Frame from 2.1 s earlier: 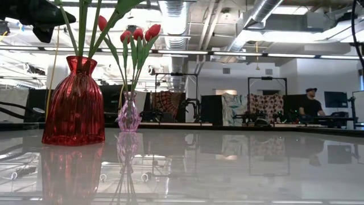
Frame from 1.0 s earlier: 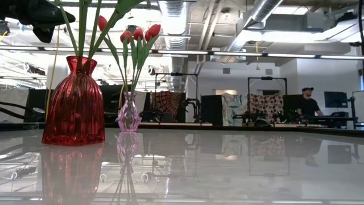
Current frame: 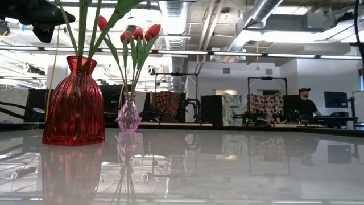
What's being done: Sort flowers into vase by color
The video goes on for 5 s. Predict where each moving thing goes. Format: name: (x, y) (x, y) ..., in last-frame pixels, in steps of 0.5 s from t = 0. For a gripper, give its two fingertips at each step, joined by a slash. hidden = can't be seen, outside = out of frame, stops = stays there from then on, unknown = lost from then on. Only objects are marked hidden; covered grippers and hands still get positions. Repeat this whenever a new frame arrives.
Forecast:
orange flower bunch: hidden hidden hidden hidden hidden hidden hidden hidden hidden (316, 6) (304, 56)
robot's right gripper: outside outside outside outside outside outside outside outside outside outside (328, 52)/(328, 53)

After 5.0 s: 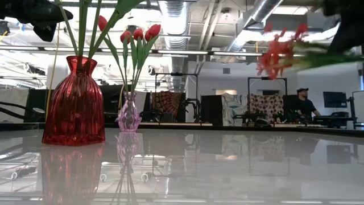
orange flower bunch: (304, 56) (299, 126) stops
robot's left gripper: (71, 17)/(71, 17) (69, 13)/(69, 13) (65, 9)/(65, 9) (60, 4)/(60, 4) (57, 3)/(57, 3) stops
robot's right gripper: (328, 52)/(328, 53) (317, 81)/(321, 82) outside outside outside outside outside outside outside outside outside

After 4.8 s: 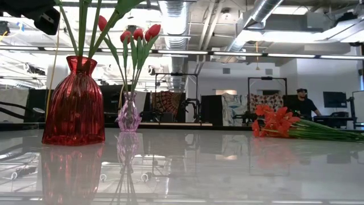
robot's left gripper: (56, 1)/(56, 1) (56, 1)/(56, 1) (56, 1)/(56, 1) outside outside outside outside outside outside (60, 1)/(60, 1) (76, 21)/(76, 21)
robot's right gripper: outside outside outside outside outside outside (362, 62)/outside (330, 91)/(360, 96) (300, 86)/(309, 90) (299, 77)/(306, 88) (308, 97)/(311, 103)

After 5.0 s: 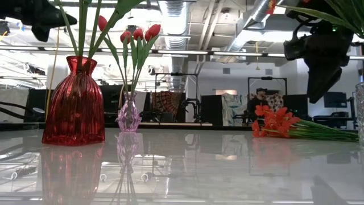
orange flower bunch: (298, 125) (298, 125) (298, 125) (299, 125) (281, 98) (275, 60) (296, 14) hidden hidden hidden hidden
robot's left gripper: (76, 21)/(76, 21) (71, 15)/(71, 15) (68, 11)/(68, 11) (65, 8)/(65, 8) stops
robot's right gripper: (308, 97)/(311, 103) (305, 101)/(308, 104) (314, 127)/(316, 123) (315, 143)/(319, 140) (304, 131)/(304, 131) (270, 58)/(270, 59) (288, 7)/(289, 8) (302, 6)/(302, 7) (331, 7)/(330, 9) outside outside

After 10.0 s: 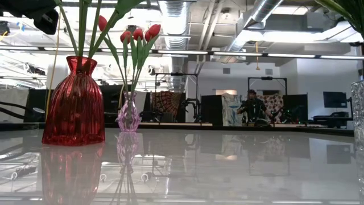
robot's left gripper: (59, 2)/(59, 2) (58, 2)/(58, 2) (58, 2)/(58, 2) (68, 8)/(68, 8) (71, 11)/(71, 11) (71, 17)/(71, 17) (78, 21)/(78, 21) (83, 35)/(83, 35) (82, 48)/(82, 48) stops
robot's right gripper: outside outside (315, 38)/(321, 50) (292, 45)/(300, 54) (273, 35)/(277, 43) (285, 35)/(285, 36) (291, 43)/(291, 43) (285, 57)/(285, 57) (282, 67)/(282, 67) (285, 69)/(285, 69) (287, 68)/(286, 70)

